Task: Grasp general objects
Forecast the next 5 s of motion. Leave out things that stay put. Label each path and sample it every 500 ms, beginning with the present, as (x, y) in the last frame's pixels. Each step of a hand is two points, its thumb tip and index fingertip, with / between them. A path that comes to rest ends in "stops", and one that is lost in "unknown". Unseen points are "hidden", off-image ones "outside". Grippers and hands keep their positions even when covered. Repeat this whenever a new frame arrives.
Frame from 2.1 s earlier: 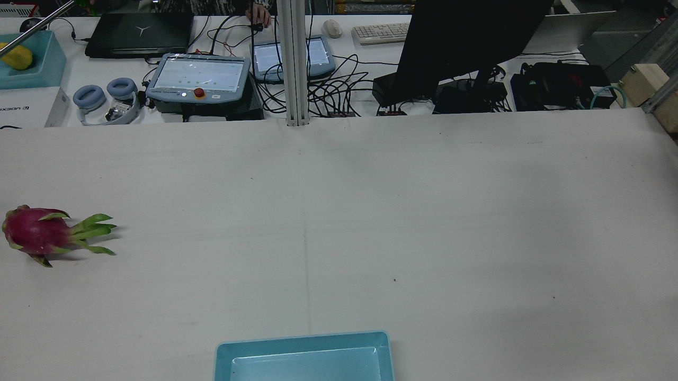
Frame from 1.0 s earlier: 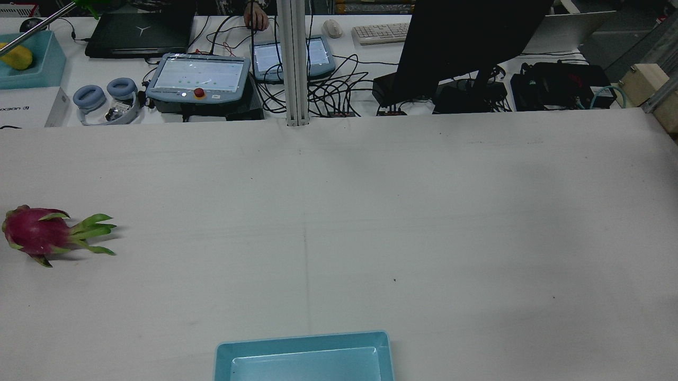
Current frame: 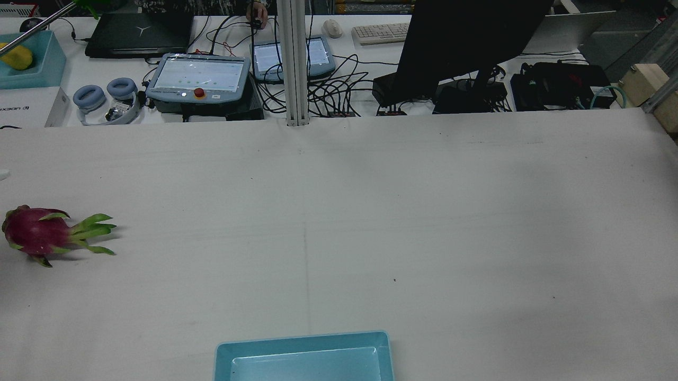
pink dragon fruit: (49, 234) (49, 234) (49, 234) (49, 234) (49, 234) (49, 234) (51, 234) (53, 234) (55, 233) (58, 232) (63, 231)
white five-fingered robot hand: outside (0, 233)/(51, 178) (0, 229)/(53, 173) (7, 234)/(62, 177) (15, 239)/(71, 182) (22, 244)/(80, 187) (25, 246)/(87, 189) (29, 247)/(93, 191) (25, 250)/(87, 200) (19, 253)/(78, 211) (16, 256)/(76, 216)

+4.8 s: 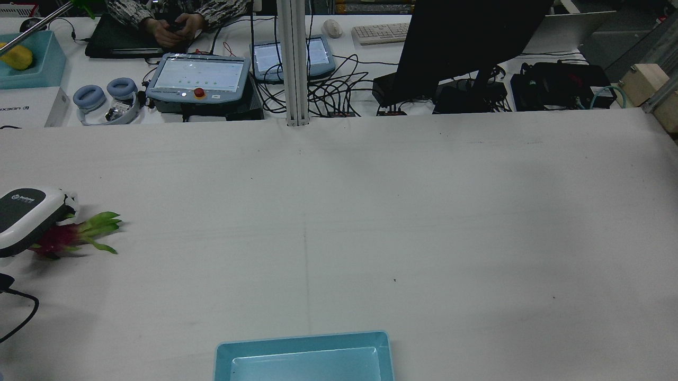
pink dragon fruit: (59, 232) (70, 230) (87, 235) (150, 291) (218, 352) (247, 376) (253, 377) (257, 378) hidden hidden hidden
white five-fingered robot hand: (17, 254)/(74, 216) (15, 261)/(81, 215) (26, 265)/(94, 218) (97, 311)/(152, 279) (172, 361)/(213, 344) (204, 380)/(242, 372) (207, 380)/(252, 376) (207, 380)/(276, 363) (180, 365)/(279, 309) (121, 320)/(188, 252) (45, 273)/(86, 210)

